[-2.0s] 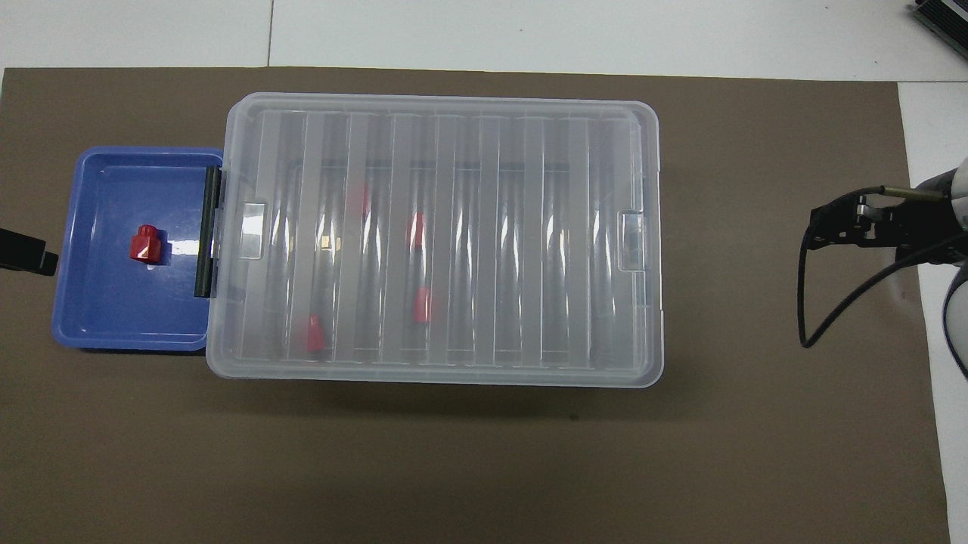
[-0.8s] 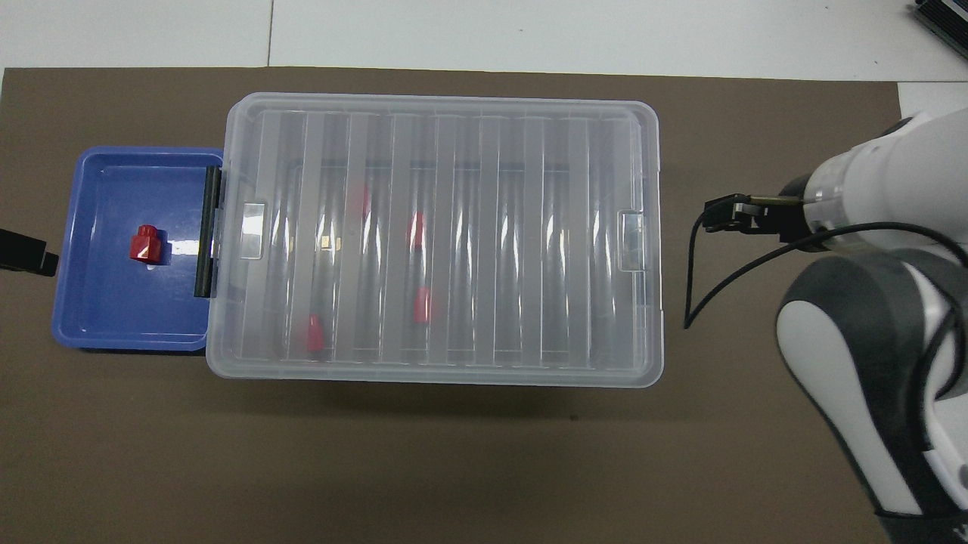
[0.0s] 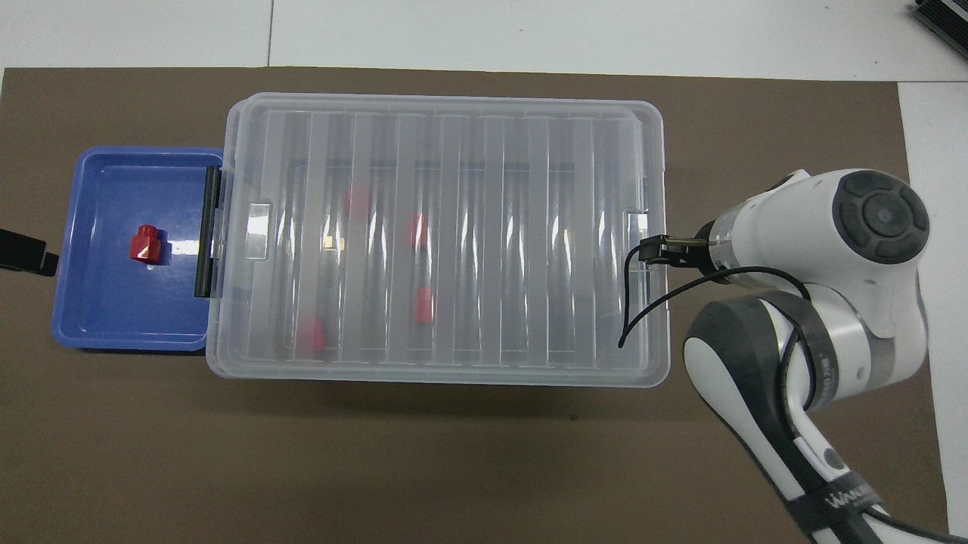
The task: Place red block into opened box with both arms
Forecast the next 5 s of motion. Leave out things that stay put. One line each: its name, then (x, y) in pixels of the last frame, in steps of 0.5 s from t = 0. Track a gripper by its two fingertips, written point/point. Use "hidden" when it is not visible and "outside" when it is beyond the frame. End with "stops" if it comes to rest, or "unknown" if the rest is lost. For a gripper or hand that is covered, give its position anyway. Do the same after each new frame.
clear ribbed plastic lid: (445, 239) (509, 239) (580, 242) (619, 243) stops
small red block: (145, 245) (145, 245) (145, 245) (145, 245) (145, 245) (145, 245) (145, 245) (145, 245) (145, 245) (142, 243) (100, 229)
robot's left gripper: (44, 264)/outside (44, 264)/outside (44, 264)/outside (44, 264)/outside (44, 263)/outside (23, 234)/outside (96, 221)/(28, 214) (138, 234)/(80, 229) (156, 250)/(104, 246) (145, 250)/(125, 248) (98, 231)/(73, 234)
robot's right gripper: (708, 263)/(649, 256) (770, 254)/(712, 253) (834, 259)/(775, 261) (872, 259)/(814, 267) (884, 247)/(822, 255) (904, 245)/(828, 239) (920, 246)/(836, 231) (938, 255)/(855, 237) (924, 256)/(843, 242) (918, 259)/(837, 247) (917, 260)/(836, 249)

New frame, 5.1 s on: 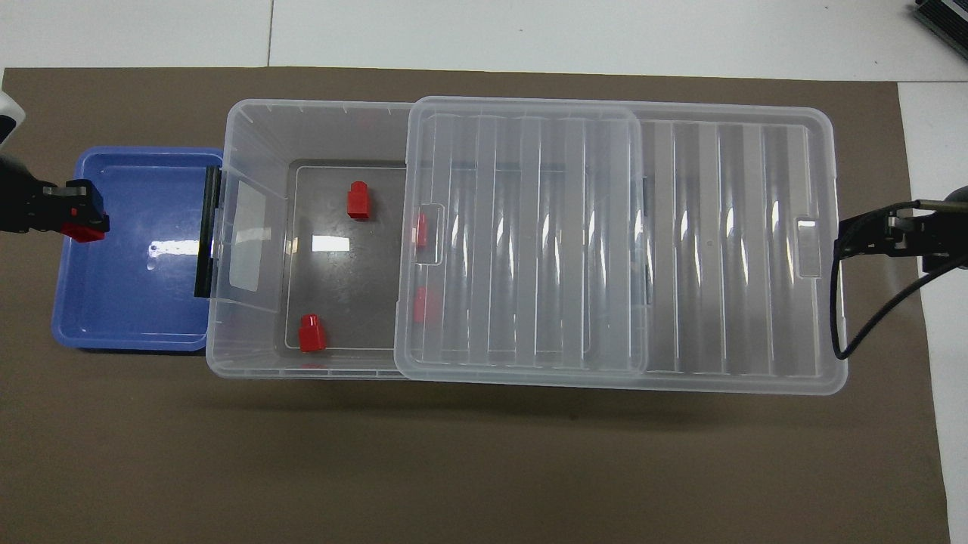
clear ribbed plastic lid: (620, 243) (620, 243) (620, 243) (620, 243) (620, 243) (620, 243) (615, 243) (586, 241) (523, 240) (476, 238) (457, 237)
small red block: (85, 224) (223, 201) (276, 221) (332, 245) (345, 248) stops
robot's left gripper: (102, 220)/(75, 225) (243, 194)/(219, 204) (311, 226)/(291, 234) (344, 247)/(325, 254) (352, 249)/(334, 255) (358, 242)/(315, 257) (294, 221)/(226, 247) (71, 251)/outside (78, 259)/outside stops
robot's right gripper: (917, 260)/(836, 249) (914, 251)/(834, 240) (896, 253)/(834, 242) (872, 256)/(869, 256) (867, 255)/(867, 255) (854, 259)/(853, 258) (843, 260)/(843, 260) (799, 254)/(799, 254) (731, 262)/(730, 262) (689, 260)/(688, 260) (668, 255)/(668, 255)

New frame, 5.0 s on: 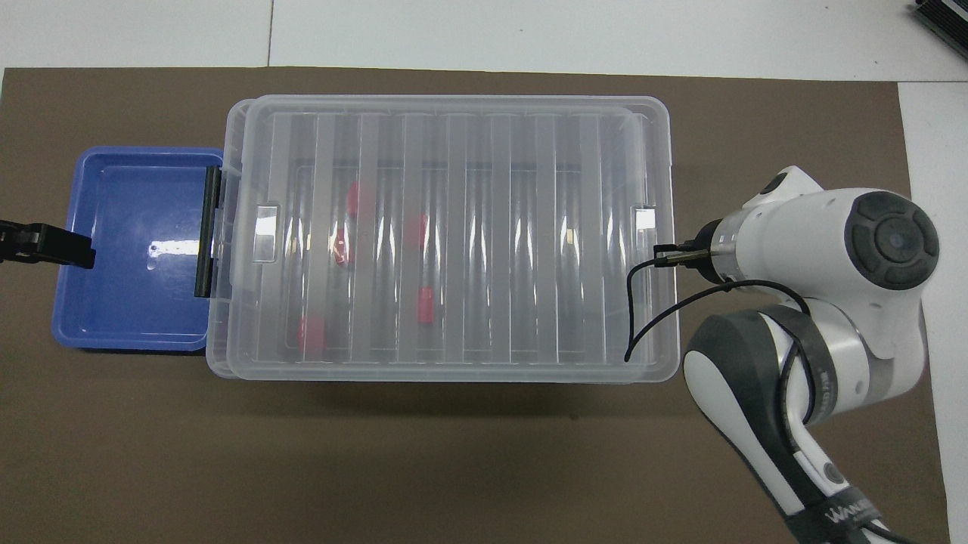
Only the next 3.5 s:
robot's right gripper: (665, 255)/(665, 255) (660, 255)/(659, 255) (679, 242)/(678, 242) (797, 257)/(748, 251) (902, 248)/(827, 233) (915, 251)/(834, 238) (910, 261)/(829, 248) (906, 262)/(826, 250)

